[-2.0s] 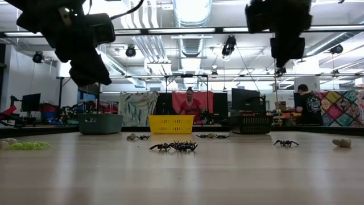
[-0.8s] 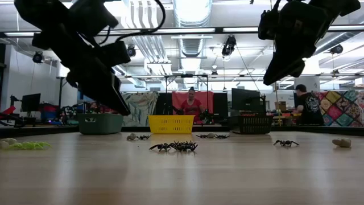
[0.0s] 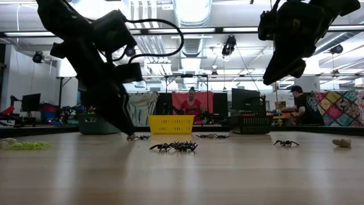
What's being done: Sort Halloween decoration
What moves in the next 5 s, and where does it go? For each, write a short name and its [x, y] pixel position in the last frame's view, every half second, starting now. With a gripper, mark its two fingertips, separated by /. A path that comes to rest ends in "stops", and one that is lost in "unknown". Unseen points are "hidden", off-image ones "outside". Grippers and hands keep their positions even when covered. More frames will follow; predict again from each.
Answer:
robot's left gripper: [132, 132]/[130, 134] [131, 137]/[131, 139] [131, 139]/[130, 140] [133, 134]/[133, 134] [130, 112]/[130, 112] [117, 90]/[120, 88] [100, 103]/[103, 102] [100, 118]/[103, 118] [98, 126]/[101, 126] [96, 122]/[102, 122] [100, 91]/[108, 88]
robot's right gripper: [265, 80]/[265, 84] [265, 80]/[265, 84] [264, 80]/[264, 83] [264, 80]/[264, 83] [261, 78]/[261, 81] [256, 75]/[257, 78] [253, 71]/[254, 76] [253, 71]/[254, 75] [253, 71]/[254, 75] [253, 71]/[254, 75] [248, 74]/[250, 78]

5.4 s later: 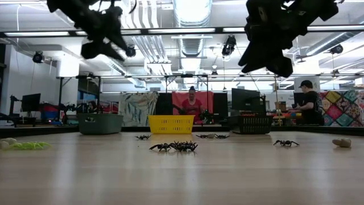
robot's left gripper: [125, 58]/[130, 51] [126, 63]/[126, 56] [124, 90]/[123, 86] [94, 108]/[89, 103] [106, 103]/[101, 100] [129, 95]/[127, 93] [139, 107]/[138, 105] [137, 113]/[136, 113] [139, 123]/[137, 125] [142, 140]/[140, 142] [141, 139]/[141, 139]
robot's right gripper: [240, 66]/[242, 71] [248, 70]/[251, 75] [272, 84]/[274, 89] [271, 84]/[274, 89] [277, 82]/[280, 87] [328, 75]/[335, 80] [324, 80]/[329, 85] [313, 80]/[318, 85] [307, 80]/[312, 84] [303, 78]/[309, 83] [303, 78]/[308, 83]

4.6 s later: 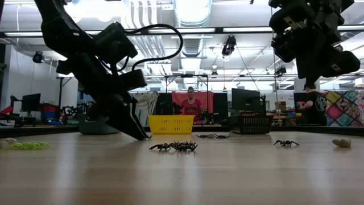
black toy spider: [144, 137] [146, 137] [155, 93] [165, 61] [168, 54] [168, 53] [169, 54] [192, 69] [229, 93] [243, 112] hidden
robot's left gripper: [142, 140]/[140, 142] [141, 137]/[141, 137] [151, 89]/[151, 89] [159, 61]/[159, 61] [162, 53]/[162, 53] [163, 52]/[163, 52] [163, 54]/[163, 53] [157, 72]/[159, 59] [150, 83]/[153, 71] [151, 84]/[154, 73] [151, 85]/[155, 74]
robot's right gripper: [303, 78]/[309, 83] [303, 78]/[308, 83] [268, 60]/[271, 67] [220, 24]/[220, 31] [188, 31]/[187, 40] [168, 53]/[169, 58] [169, 59]/[169, 59] [193, 76]/[193, 76] [233, 100]/[233, 100] [243, 114]/[244, 114] [240, 112]/[245, 114]

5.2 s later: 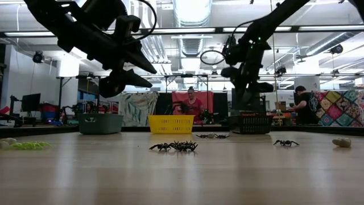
robot's left gripper: [151, 85]/[155, 73] [149, 82]/[152, 70] [114, 71]/[119, 56] [37, 50]/[46, 31] [99, 39]/[104, 24] [124, 64]/[124, 60] [119, 86]/[119, 84] [122, 56]/[121, 54] [127, 54]/[128, 52] [132, 48]/[132, 46] [131, 46]/[132, 44]
robot's right gripper: [238, 104]/[243, 106] [238, 68]/[241, 71] [250, 59]/[253, 62] [252, 64]/[255, 67] [229, 73]/[230, 77] [219, 71]/[219, 75] [209, 79]/[213, 83] [211, 101]/[216, 104] [211, 110]/[216, 112] [210, 126]/[216, 128] [209, 138]/[214, 138]

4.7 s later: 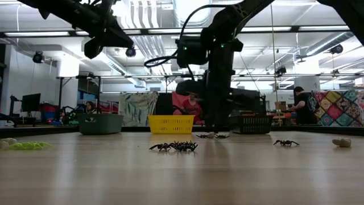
small beige toy skull: [211, 136] [212, 136] [210, 128] [169, 128] [129, 131] [113, 132] stops
robot's left gripper: [131, 46]/[132, 44] [131, 45]/[132, 44] [131, 45]/[132, 44] [134, 18]/[134, 16] [113, 12]/[113, 11] [118, 51]/[119, 50] [126, 77]/[126, 77] [120, 71]/[120, 71] [111, 28]/[111, 28] [107, 17]/[107, 17] [107, 18]/[107, 18]
robot's right gripper: [209, 133]/[214, 133] [208, 137]/[214, 138] [209, 131]/[209, 131] [172, 92]/[172, 92] [169, 88]/[169, 88] [186, 81]/[186, 81] [189, 81]/[189, 81] [174, 80]/[174, 80] [136, 83]/[136, 83] [126, 96]/[126, 96] [121, 111]/[121, 111]

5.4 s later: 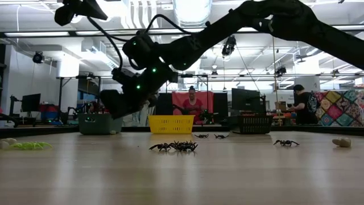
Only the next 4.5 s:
yellow plastic basket: [171, 124] [171, 124] [175, 124] [179, 124] stops
robot's right gripper: [114, 116]/[114, 116] [115, 116]/[115, 116] [117, 121]/[117, 121] [117, 124]/[117, 124] [116, 116]/[117, 116] [119, 128]/[119, 128] [117, 126]/[117, 126] [113, 131]/[113, 131] [118, 126]/[118, 126] [113, 128]/[113, 128]

